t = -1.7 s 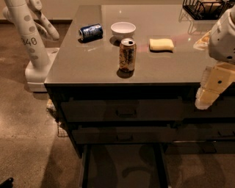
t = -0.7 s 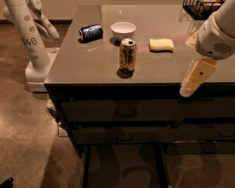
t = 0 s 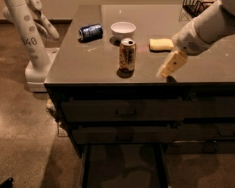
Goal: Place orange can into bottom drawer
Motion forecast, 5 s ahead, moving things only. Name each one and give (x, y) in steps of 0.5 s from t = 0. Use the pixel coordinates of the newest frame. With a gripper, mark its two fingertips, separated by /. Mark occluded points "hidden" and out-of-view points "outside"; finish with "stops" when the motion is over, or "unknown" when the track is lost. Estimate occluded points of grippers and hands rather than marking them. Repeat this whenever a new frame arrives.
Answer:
orange can: (127, 55) (127, 55) (127, 55) (127, 55) (127, 55) (128, 53) (128, 51) (134, 55) (135, 59) (136, 80) (138, 109)
robot gripper: (160, 76)/(172, 39) (148, 69)/(164, 36) (138, 64)/(155, 35) (129, 61)/(144, 35) (120, 57)/(134, 36) (120, 54)/(130, 36) (120, 50)/(127, 37) (126, 55)/(131, 39) (126, 58)/(131, 42) (128, 81)/(131, 63) (129, 112)/(132, 91)

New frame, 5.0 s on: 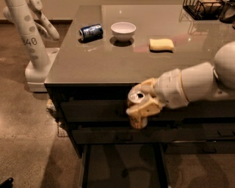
orange can: (138, 109) (137, 112) (135, 124) (133, 142) (130, 160) (130, 162) (132, 164) (132, 165) stops
robot gripper: (129, 112)/(132, 91) (128, 114)/(131, 94) (126, 126)/(129, 107) (124, 143)/(127, 125) (121, 160)/(124, 144) (121, 163)/(125, 147) (123, 164)/(127, 151) (124, 165)/(129, 153) (124, 167)/(128, 155) (125, 166)/(127, 155) (125, 167)/(127, 157)

